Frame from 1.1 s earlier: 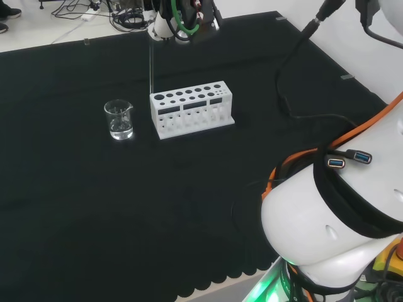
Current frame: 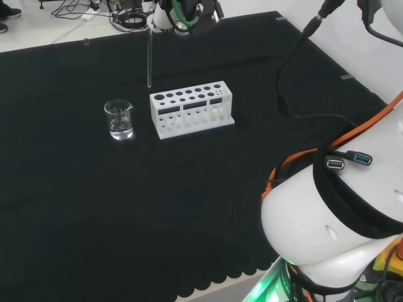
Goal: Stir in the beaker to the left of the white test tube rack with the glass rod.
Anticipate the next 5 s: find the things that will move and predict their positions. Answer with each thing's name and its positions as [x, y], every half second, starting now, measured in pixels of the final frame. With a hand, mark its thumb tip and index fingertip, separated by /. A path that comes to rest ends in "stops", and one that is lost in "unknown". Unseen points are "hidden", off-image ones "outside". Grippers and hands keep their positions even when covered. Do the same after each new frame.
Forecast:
glass stirring rod: [150, 50] [137, 48] [120, 50] [110, 57] [111, 62] [114, 67] [118, 73] [122, 83] [125, 91] [119, 95] [110, 94]
five-fingered robot hand: [150, 24]/[149, 14] [137, 21]/[136, 11] [120, 23]/[118, 14] [111, 29]/[108, 20] [111, 34]/[110, 25] [115, 39]/[113, 30] [119, 43]/[117, 34] [123, 54]/[120, 44] [124, 63]/[122, 53] [118, 67]/[115, 58] [108, 66]/[105, 57]

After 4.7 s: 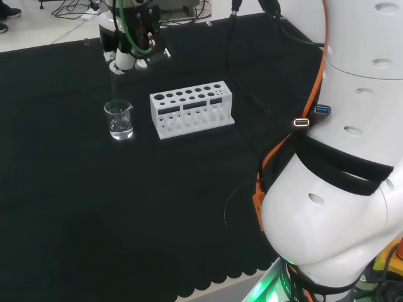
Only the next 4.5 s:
glass stirring rod: [114, 95] [108, 93] [118, 88] [124, 91] [111, 93] [115, 91] [119, 90] [121, 89] [118, 88] [116, 88]
five-fingered robot hand: [113, 68]/[110, 59] [105, 65]/[102, 56] [115, 62]/[111, 52] [122, 64]/[118, 55] [108, 65]/[105, 57] [112, 64]/[109, 55] [117, 63]/[113, 54] [118, 63]/[115, 53] [115, 62]/[111, 52] [112, 61]/[108, 51]

